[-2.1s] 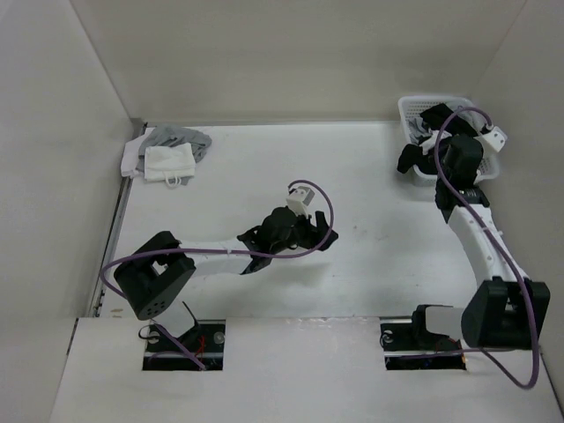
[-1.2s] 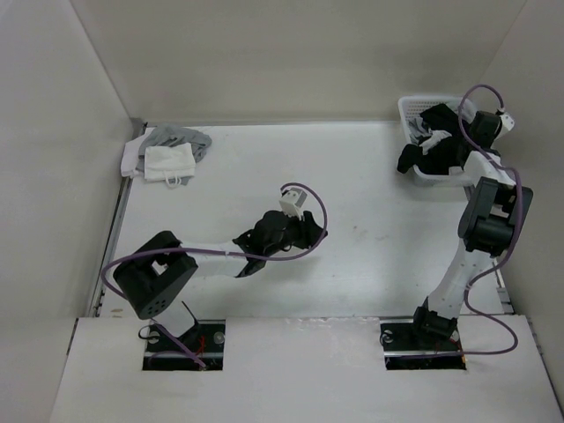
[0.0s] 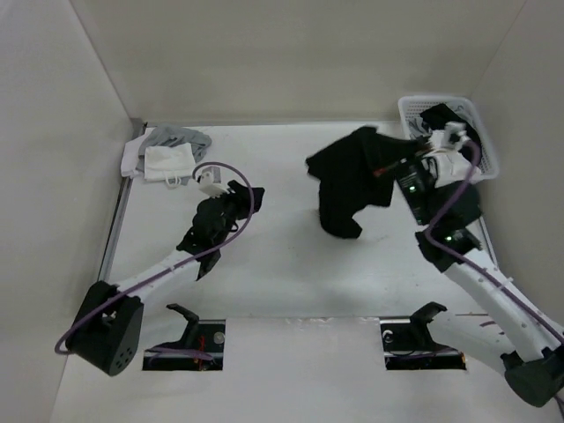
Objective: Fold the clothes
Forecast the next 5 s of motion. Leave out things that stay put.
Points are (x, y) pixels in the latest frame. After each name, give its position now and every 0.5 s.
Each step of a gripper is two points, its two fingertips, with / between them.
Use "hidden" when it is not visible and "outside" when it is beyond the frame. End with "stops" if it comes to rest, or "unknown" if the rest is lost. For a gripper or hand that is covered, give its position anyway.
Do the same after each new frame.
black tank top: (351, 179) (307, 242) (305, 242) (302, 224) (274, 181) (241, 170) (245, 187) (247, 196) (249, 193) (259, 200) (288, 236)
robot's left gripper: (252, 192)/(262, 189) (260, 222)/(267, 220) (258, 260)/(271, 258) (266, 243)/(269, 242) (252, 72)/(255, 71) (250, 166)/(253, 165) (293, 204)/(305, 202) (233, 225)/(243, 221) (223, 235)/(231, 230) (229, 212)/(231, 211) (215, 189)/(217, 189)
robot's right gripper: (360, 128)/(362, 128) (344, 215)/(344, 215) (318, 257)/(330, 258) (311, 251)/(311, 251) (357, 61)/(357, 61) (295, 239)/(295, 239) (292, 241)/(301, 241) (285, 225)/(296, 228) (286, 221)/(299, 225) (299, 202)/(299, 202) (327, 221)/(332, 221)

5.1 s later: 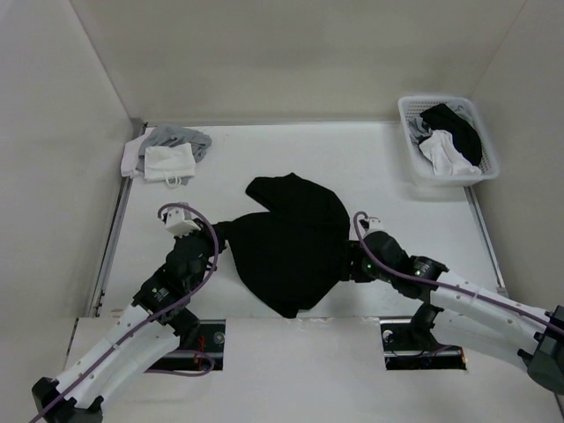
black tank top: (293, 242) (293, 241) (295, 233) (301, 220) (301, 220) (301, 220) (307, 220) (314, 219) (308, 213) (305, 212) (304, 217)
robot's left gripper: (218, 224)/(220, 223) (219, 225)/(221, 224) (222, 230)/(226, 229) (223, 239)/(234, 236) (212, 241)/(226, 234) (222, 242)/(236, 236) (231, 247)/(246, 242) (262, 260)/(275, 259) (255, 222)/(257, 222) (250, 239)/(253, 239) (234, 234)/(244, 231)
robot's right gripper: (331, 270)/(345, 270) (327, 272)/(337, 274) (333, 206)/(333, 206) (340, 183)/(341, 184) (335, 273)/(346, 276) (342, 275)/(342, 275) (388, 235)/(388, 235) (384, 238)/(384, 238) (371, 240)/(371, 240) (369, 241)/(369, 241) (365, 241)/(365, 241)

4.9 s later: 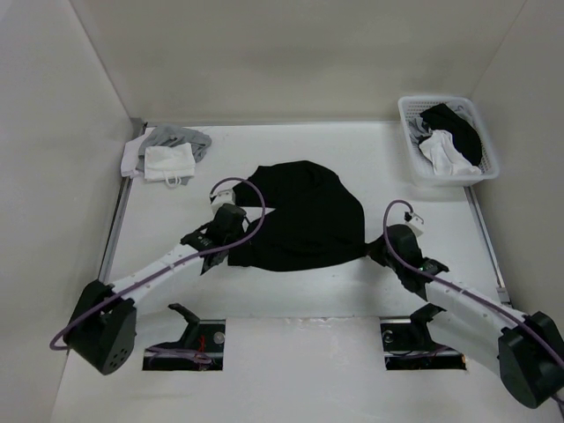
black tank top: (304, 217) (304, 217) (304, 217) (304, 216) (300, 214) (290, 215) (298, 196) (298, 80) (291, 141) (284, 185) (279, 199)
robot's left gripper: (240, 238)/(244, 237) (227, 222)/(236, 219) (221, 261)/(230, 256) (230, 257)/(232, 256) (230, 200)/(232, 199) (177, 162)/(179, 161) (216, 124)/(218, 123) (153, 28)/(155, 26) (195, 159)/(198, 158) (189, 234)/(191, 233) (201, 150)/(203, 148)
robot's right gripper: (367, 245)/(367, 245) (366, 237)/(366, 237) (365, 236)/(365, 236) (362, 237)/(362, 237) (367, 220)/(367, 220) (428, 185)/(428, 185) (369, 112)/(369, 112) outside (374, 184)/(374, 184) (347, 285)/(347, 285) (364, 171)/(364, 171)

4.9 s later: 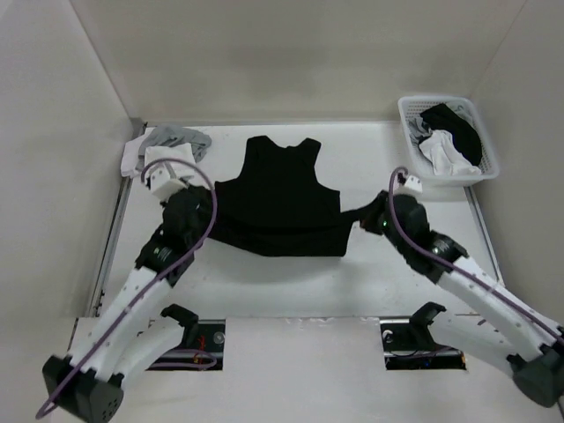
black tank top: (279, 203) (280, 178) (280, 177) (280, 175) (280, 175) (281, 177) (284, 183) (287, 231) (284, 253) (289, 219) (289, 213)
robot's left gripper: (200, 188)/(202, 187) (211, 123)/(214, 121) (221, 154)/(229, 149) (205, 215)/(212, 206) (211, 206)/(214, 203) (211, 204)/(212, 202) (214, 189)/(215, 188) (172, 193)/(174, 192) (208, 200)/(210, 199) (212, 163)/(214, 162) (208, 207)/(209, 206)
robot's right gripper: (358, 209)/(358, 209) (349, 125)/(349, 125) (345, 163)/(345, 163) (342, 214)/(347, 216) (340, 217)/(350, 222) (338, 209)/(343, 213) (349, 202)/(349, 202) (402, 207)/(402, 207) (363, 206)/(363, 206) (359, 165)/(359, 165) (366, 214)/(366, 214)

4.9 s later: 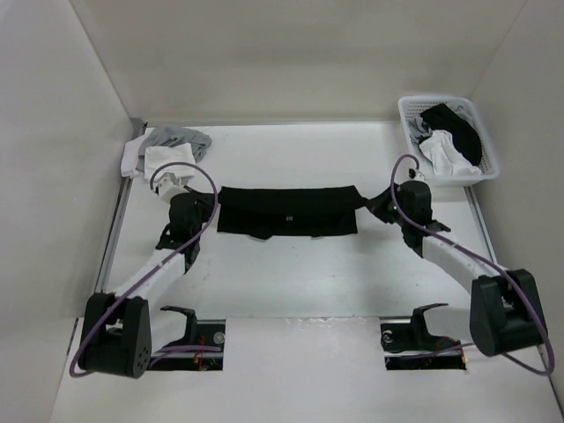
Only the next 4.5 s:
black tank top: (289, 211) (290, 218) (290, 218) (290, 218) (320, 223) (305, 221) (299, 219) stops
robot's left gripper: (208, 195)/(210, 193) (202, 233)/(207, 229) (264, 218)/(270, 215) (282, 220)/(288, 219) (289, 229)/(296, 228) (263, 223)/(269, 221) (239, 212)/(245, 210) (266, 216)/(276, 214) (227, 232)/(242, 225) (227, 240)/(243, 234)
robot's right gripper: (365, 202)/(365, 202) (359, 242)/(366, 247) (354, 226)/(362, 232) (353, 225)/(353, 225) (373, 214)/(373, 214) (304, 199)/(304, 199) (276, 205)/(282, 205) (341, 225)/(344, 225) (358, 207)/(375, 215) (364, 217)/(381, 226)

